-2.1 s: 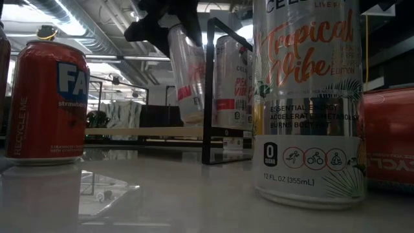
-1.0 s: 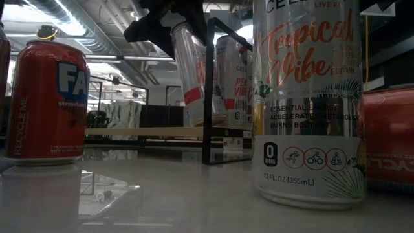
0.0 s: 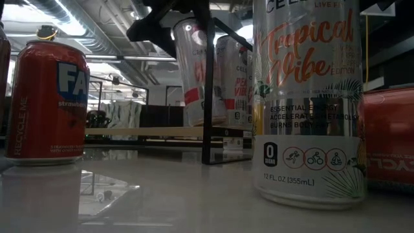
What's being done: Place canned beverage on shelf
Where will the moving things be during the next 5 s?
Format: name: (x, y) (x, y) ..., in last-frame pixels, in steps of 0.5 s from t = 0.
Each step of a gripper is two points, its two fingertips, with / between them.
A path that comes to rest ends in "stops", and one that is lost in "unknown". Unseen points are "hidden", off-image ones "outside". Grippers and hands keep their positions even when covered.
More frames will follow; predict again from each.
white Celsius Peach Vibe can: (201, 72) (205, 72) (209, 71) stops
robot's left gripper: (184, 61)/(212, 39) (191, 56)/(219, 29) (197, 53)/(225, 24) (197, 43)/(223, 13) (191, 26)/outside (188, 21)/outside (163, 22)/outside stops
robot's right gripper: (273, 36)/(277, 55) (273, 36)/(277, 55) (273, 36)/(277, 55) (271, 21)/(271, 44) outside/(260, 7) outside outside/(204, 2) outside/(195, 22) (203, 12)/(198, 38) stops

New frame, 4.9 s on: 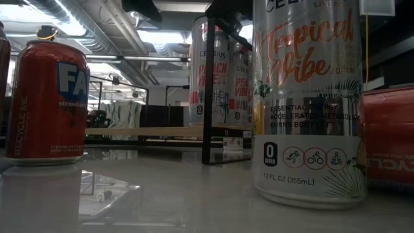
robot's right gripper: (205, 13)/(198, 38) (205, 13)/(198, 38) (203, 16)/(198, 33) (206, 11)/(198, 30) (206, 11)/(197, 30) (206, 10)/(197, 30) (207, 7)/(196, 32) outside/(205, 18) (235, 21)/(221, 32) (237, 18)/(222, 35) (240, 40)/(224, 53)

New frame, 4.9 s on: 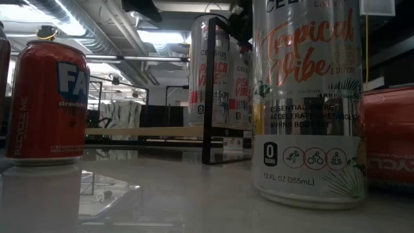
robot's right gripper: (239, 40)/(224, 52) (238, 43)/(225, 53) (233, 43)/(227, 55) (230, 44)/(227, 56) (228, 43)/(227, 53) (227, 43)/(230, 55) (228, 42)/(230, 54) (227, 41)/(230, 54) (227, 41)/(229, 54) (228, 39)/(230, 54) (227, 36)/(230, 56)

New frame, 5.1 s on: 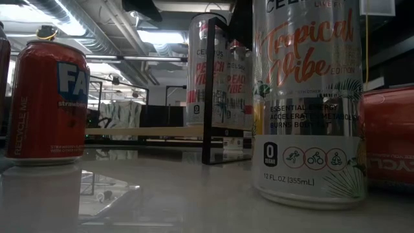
robot's right gripper: (227, 36)/(230, 56) (229, 24)/(232, 47) (242, 16)/(237, 33) (257, 27)/(242, 44) (257, 42)/(243, 57) (255, 57)/(243, 70) (253, 58)/(245, 69) (249, 57)/(247, 70) (249, 55)/(247, 67) stops

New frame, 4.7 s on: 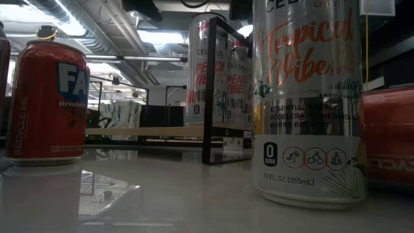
robot's right gripper: (249, 54)/(247, 66) (249, 53)/(247, 65) (250, 52)/(247, 65) (251, 49)/(247, 68) (252, 49)/(248, 68) (261, 32)/(256, 51) (253, 20)/(254, 36) (248, 47)/(245, 52) (237, 84)/(236, 87) (232, 93)/(231, 98) (231, 105)/(230, 109)

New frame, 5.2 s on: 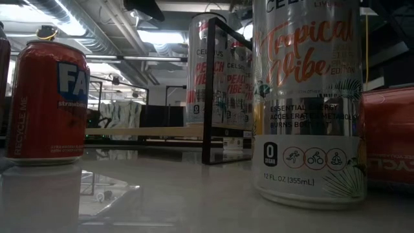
white Celsius Tropical Vibe can: (234, 123) (234, 123) hidden hidden hidden hidden (192, 87) (190, 89) (189, 91) stops
robot's left gripper: (164, 21)/(170, 1) (164, 22)/(171, 2) (165, 22)/(172, 5) (165, 23)/(172, 6) (164, 23)/(171, 7) (164, 23)/(171, 6) (162, 15)/outside (161, 11)/outside stops
robot's right gripper: (231, 106)/(230, 110) (231, 107)/(232, 110) (227, 106)/(228, 108) (210, 72)/(214, 78) (192, 43)/(198, 55) (191, 47)/(198, 58) (187, 65)/(195, 74) (184, 68)/(193, 77) (185, 68)/(193, 77) (182, 65)/(194, 77) (183, 55)/(195, 70)

